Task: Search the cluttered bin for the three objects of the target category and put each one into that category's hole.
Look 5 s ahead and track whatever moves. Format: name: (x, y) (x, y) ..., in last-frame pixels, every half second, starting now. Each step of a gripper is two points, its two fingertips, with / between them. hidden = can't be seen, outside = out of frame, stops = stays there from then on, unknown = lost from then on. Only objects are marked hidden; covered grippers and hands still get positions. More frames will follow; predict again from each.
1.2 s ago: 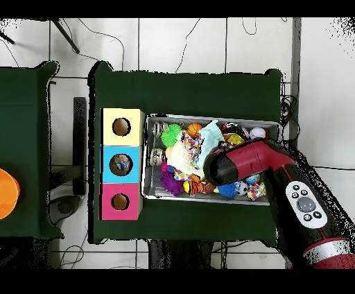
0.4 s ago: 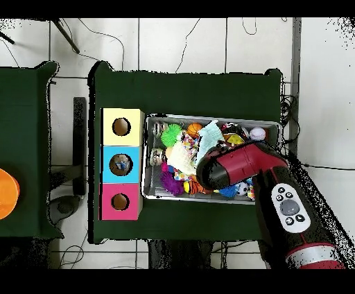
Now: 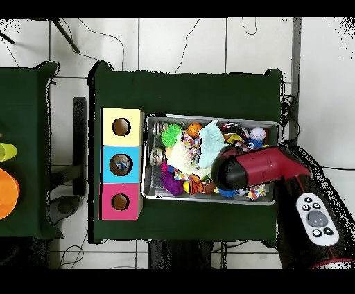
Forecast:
gripper: (232, 152)/(238, 144) (250, 159)/(257, 151) (250, 161)/(257, 152) (247, 161)/(253, 152) (256, 156)/(261, 147) (243, 149)/(246, 139) (226, 146)/(228, 136) (247, 161)/(251, 150) (251, 166)/(253, 156) (230, 165)/(231, 155) (230, 161)/(231, 151)

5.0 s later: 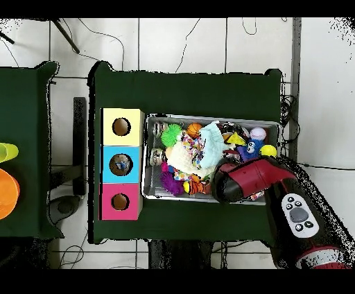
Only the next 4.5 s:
gripper: (229, 161)/(230, 151) (235, 163)/(236, 153) (247, 166)/(250, 156) (247, 167)/(250, 158) (242, 165)/(244, 156) (244, 164)/(246, 154) (245, 166)/(247, 157) (251, 166)/(253, 157) (254, 161)/(255, 159) (257, 161)/(258, 159)

